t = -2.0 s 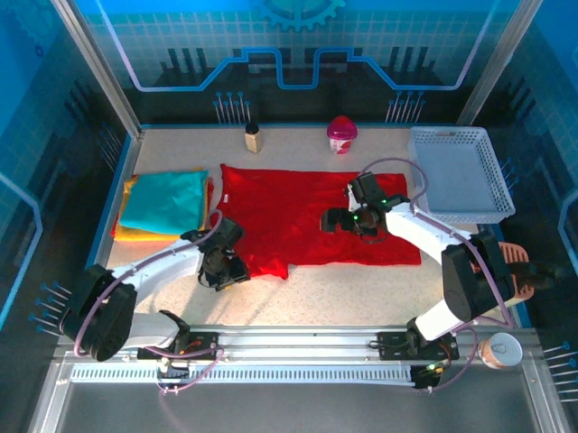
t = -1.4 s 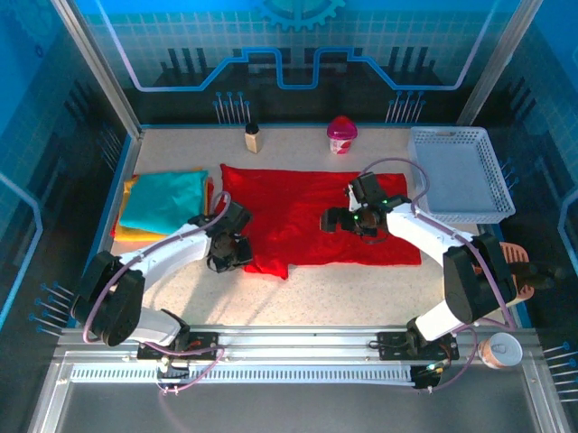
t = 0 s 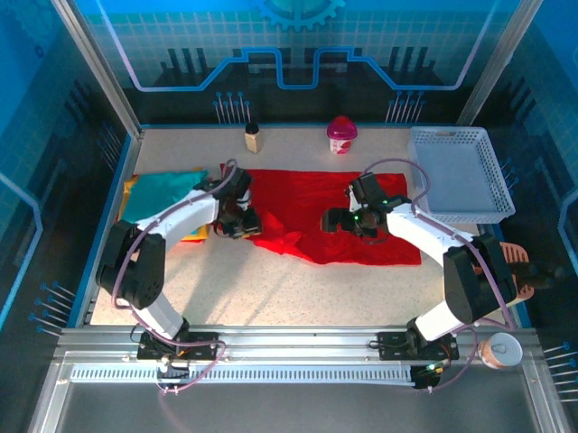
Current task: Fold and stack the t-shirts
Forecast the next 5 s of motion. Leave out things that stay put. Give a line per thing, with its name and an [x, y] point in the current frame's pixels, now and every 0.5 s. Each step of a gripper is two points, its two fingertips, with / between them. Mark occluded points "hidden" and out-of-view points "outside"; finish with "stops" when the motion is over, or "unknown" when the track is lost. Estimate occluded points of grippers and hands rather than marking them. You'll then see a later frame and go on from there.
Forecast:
red t-shirt: [312, 213] [312, 213] [312, 213] [312, 213] [312, 213] [311, 214] [309, 217] [306, 221] [304, 225] [304, 224] [307, 219]
robot's left gripper: [249, 234]/[257, 232] [252, 246]/[258, 244] [256, 240]/[260, 239] [254, 241]/[262, 239] [258, 239]/[258, 239] [255, 240]/[255, 240] [236, 275]/[236, 275] [220, 303]/[220, 303] [218, 306]/[218, 306] [222, 292]/[222, 292] [230, 234]/[230, 233]
robot's right gripper: [327, 226]/[354, 230] [327, 227]/[354, 230] [327, 227]/[354, 230] [327, 227]/[354, 231] [326, 227]/[353, 231] [329, 227]/[357, 231] [379, 244]/[403, 255] [403, 259]/[420, 273] [406, 261]/[418, 272] [409, 262]/[410, 262] [408, 246]/[409, 247]

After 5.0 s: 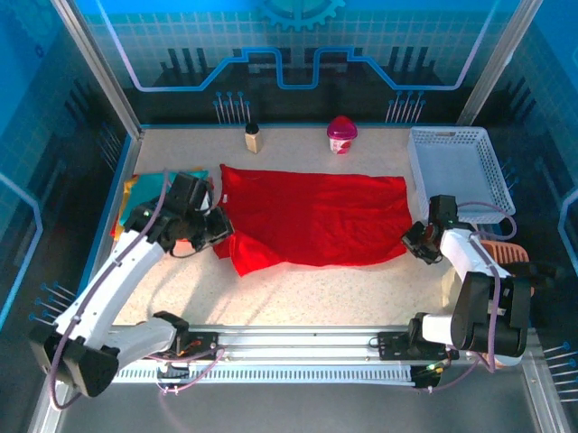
red t-shirt: [307, 219] [308, 208] stops
robot's left gripper: [230, 233]/[230, 233] [227, 196]/[227, 196] [233, 172]/[233, 172] [238, 166]/[238, 166] [230, 172]/[242, 167] [238, 221]/[250, 215] [243, 221]/[252, 216] [244, 219]/[251, 215] [247, 207]/[247, 207] [254, 185]/[254, 185] [277, 176]/[277, 176]
robot's right gripper: [408, 246]/[409, 247] [409, 229]/[409, 229] [408, 216]/[408, 216] [407, 217]/[408, 218] [397, 203]/[410, 223] [378, 202]/[400, 223] [377, 210]/[400, 229] [377, 213]/[401, 233] stops

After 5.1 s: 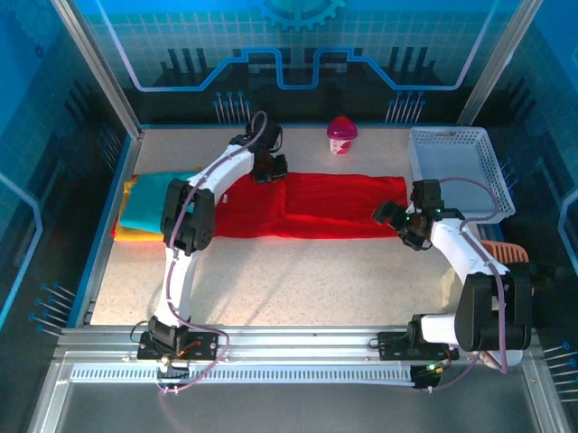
red t-shirt: [309, 205] [309, 205] [309, 205] [309, 205] [309, 205] [308, 205] [307, 206] [312, 219] [308, 232] [299, 235] [299, 236]
robot's left gripper: [279, 178]/[280, 178] [255, 205]/[268, 202] [242, 232]/[255, 229] [241, 234]/[254, 231] [238, 234]/[251, 231] [247, 206]/[260, 204] [251, 211]/[263, 209] [270, 205]/[281, 203] [295, 195]/[307, 195] [286, 181]/[299, 180] [253, 187]/[270, 187]
robot's right gripper: [378, 218]/[402, 236] [377, 214]/[402, 232] [374, 209]/[397, 227] [374, 193]/[396, 210] [374, 183]/[395, 197] [366, 188]/[383, 194] [353, 203]/[368, 206] [335, 234]/[352, 236] [303, 272]/[321, 272] [283, 259]/[305, 259] [298, 194]/[321, 193]

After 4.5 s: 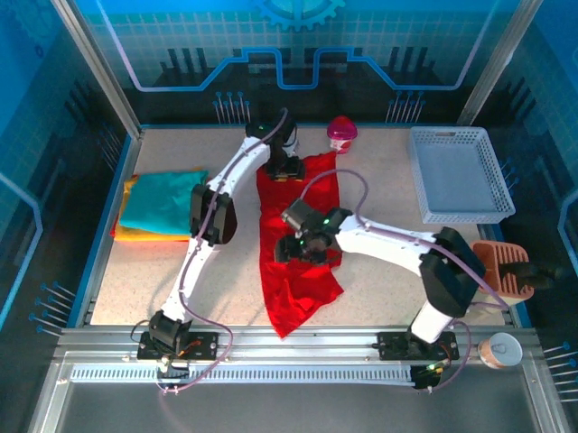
red t-shirt: [299, 235] [299, 236] [299, 235] [302, 229] [303, 226] [303, 226] [303, 226] [303, 226] [303, 226] [303, 224] [303, 215]
pink lidded cup: [341, 134] [341, 134] [341, 134] [346, 128] stops
robot's left gripper: [286, 180]/[299, 180] [252, 189]/[269, 189] [233, 241]/[250, 239] [248, 259]/[264, 257] [251, 276]/[267, 273] [248, 299]/[265, 294] [260, 308]/[274, 303] [264, 306]/[278, 301] [270, 303]/[278, 300] [273, 301]/[273, 301] [272, 282]/[273, 281]
robot's right gripper: [283, 258]/[305, 258] [298, 194]/[320, 193] [285, 195]/[305, 193] [289, 172]/[309, 175] [281, 169]/[305, 172] [307, 173]/[335, 175] [345, 266]/[362, 269] [338, 293]/[354, 296] [334, 297]/[342, 299] [346, 293]/[347, 293] [348, 270]/[349, 270]

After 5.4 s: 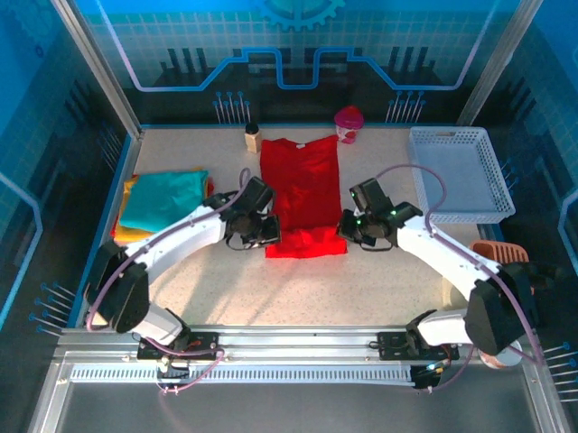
red t-shirt: [303, 198] [303, 193] [302, 192] [302, 191] [302, 191] [302, 191] [302, 191] [301, 191] [301, 194] [301, 205] [301, 217]
robot's left gripper: [276, 241]/[276, 241] [272, 210]/[272, 210] [269, 205]/[272, 204] [255, 196]/[266, 191] [258, 244]/[268, 240] [265, 244]/[275, 240] [268, 244]/[276, 240] [267, 242]/[275, 238] [270, 238]/[272, 237] [270, 240]/[270, 240] [271, 267]/[271, 267]
robot's right gripper: [341, 232]/[342, 233] [331, 203]/[331, 204] [331, 195]/[333, 196] [325, 188]/[347, 199] [337, 224]/[353, 232] [333, 234]/[348, 242] [337, 237]/[346, 242] [339, 237]/[344, 240] [338, 237]/[338, 237] [341, 235]/[341, 235] [349, 255]/[349, 255]

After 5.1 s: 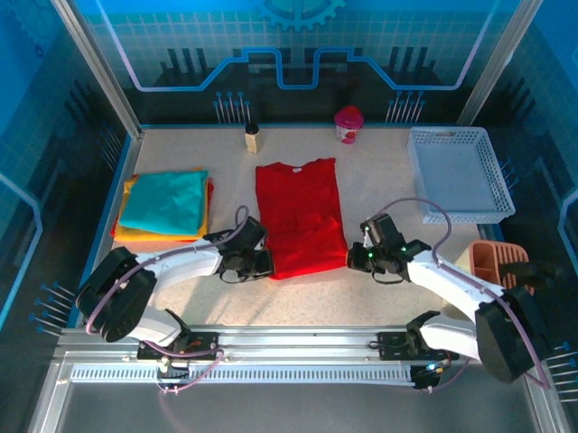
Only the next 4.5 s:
red t-shirt: [301, 219] [301, 216] [302, 212] [303, 208] [304, 205] [305, 205] [303, 203] stops
robot's left gripper: [271, 273]/[271, 273] [272, 275]/[272, 275] [274, 252]/[274, 252] [273, 236]/[273, 236] [270, 213]/[270, 213] [268, 199]/[269, 199] [267, 187]/[267, 187] [265, 186]/[265, 186] [264, 184]/[268, 182] [252, 181]/[263, 174]
robot's right gripper: [350, 260]/[350, 260] [358, 261]/[358, 261] [359, 235]/[360, 235] [361, 217]/[362, 217] [357, 202]/[357, 202] [350, 185]/[350, 186] [346, 178]/[346, 178] [340, 172]/[340, 173] [335, 171]/[336, 171] [325, 166]/[345, 177]

